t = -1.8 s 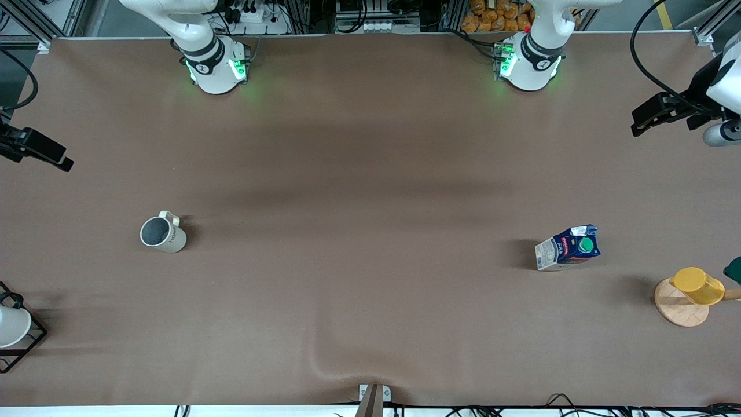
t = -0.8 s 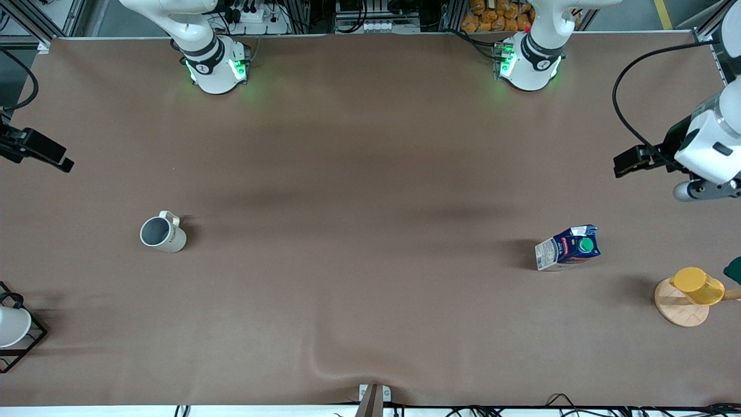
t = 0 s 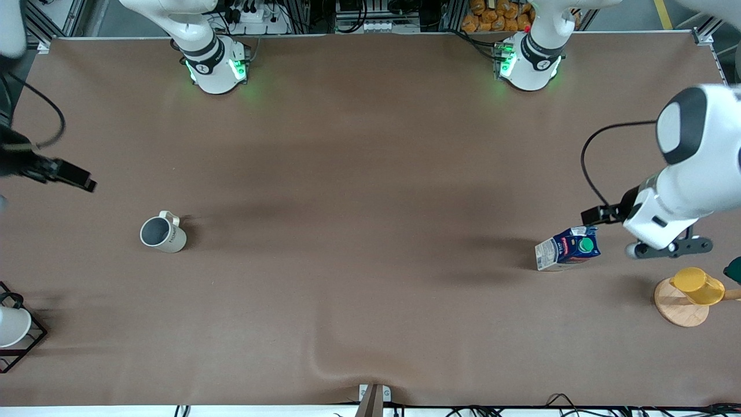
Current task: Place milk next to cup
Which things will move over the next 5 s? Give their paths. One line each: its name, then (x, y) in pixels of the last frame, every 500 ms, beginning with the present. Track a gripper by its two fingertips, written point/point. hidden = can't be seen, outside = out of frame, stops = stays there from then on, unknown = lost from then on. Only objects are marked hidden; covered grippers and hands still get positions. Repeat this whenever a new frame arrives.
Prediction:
white mug: (163, 232) (163, 232) (163, 232) (163, 232) (163, 232) (163, 232) (178, 232) (231, 229) (286, 229) (334, 230) (360, 231)
blue and white milk carton: (567, 248) (567, 248) (567, 248) (567, 248) (567, 248) (567, 248) (564, 252) (550, 246) (533, 238) (516, 231) (505, 225)
robot's left gripper: (586, 223)/(627, 219) (576, 240)/(614, 236) (574, 245)/(611, 240) (567, 246)/(603, 242) (567, 247)/(602, 243) (573, 247)/(588, 245) (575, 249)/(590, 248) (555, 242)/(571, 241) (533, 226)/(549, 227) (514, 217)/(530, 219) (511, 217)/(527, 218)
robot's right gripper: (49, 179)/(92, 187) (82, 205)/(121, 213) (82, 228)/(118, 232) (96, 247)/(129, 247) (123, 238)/(153, 236) (136, 237)/(156, 235) (158, 233)/(159, 233) (211, 226)/(213, 226) (288, 221)/(289, 222) (336, 221)/(337, 222) (342, 219)/(352, 226)

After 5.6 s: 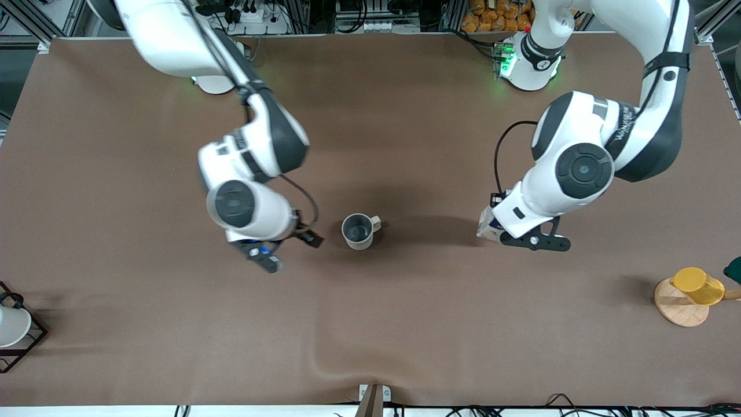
blue and white milk carton: (500, 219) hidden (403, 160) (384, 164) (368, 174) (368, 184) stops
robot's left gripper: (504, 210)/(521, 212) (468, 192)/(485, 194) (412, 158)/(428, 160) (370, 149)/(384, 148) (356, 164)/(370, 163) (360, 175)/(374, 174) (359, 179)/(373, 177) (355, 180)/(375, 179) (343, 168)/(379, 167) (468, 186)/(514, 179) (596, 186)/(645, 182)
robot's right gripper: (284, 217)/(312, 237) (167, 235)/(201, 248) (85, 231)/(122, 239) (41, 204)/(80, 210) (43, 179)/(82, 185) (32, 169)/(72, 174) (15, 173)/(58, 178) (55, 174)/(97, 179) (31, 170)/(77, 176) (39, 161)/(87, 167) (39, 161)/(87, 167)

